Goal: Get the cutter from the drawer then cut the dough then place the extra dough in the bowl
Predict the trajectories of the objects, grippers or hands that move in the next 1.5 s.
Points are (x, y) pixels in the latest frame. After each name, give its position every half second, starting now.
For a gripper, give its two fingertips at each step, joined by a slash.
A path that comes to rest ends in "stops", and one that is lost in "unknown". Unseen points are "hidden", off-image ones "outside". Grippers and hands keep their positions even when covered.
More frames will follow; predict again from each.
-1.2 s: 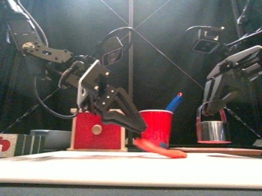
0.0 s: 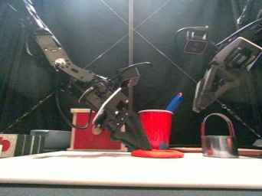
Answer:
red dough ring: (158, 154) (159, 144) (110, 89) (58, 95)
left gripper: (148, 151)/(151, 149) (150, 130)/(153, 127) (110, 74)/(113, 71) (65, 80)/(68, 78)

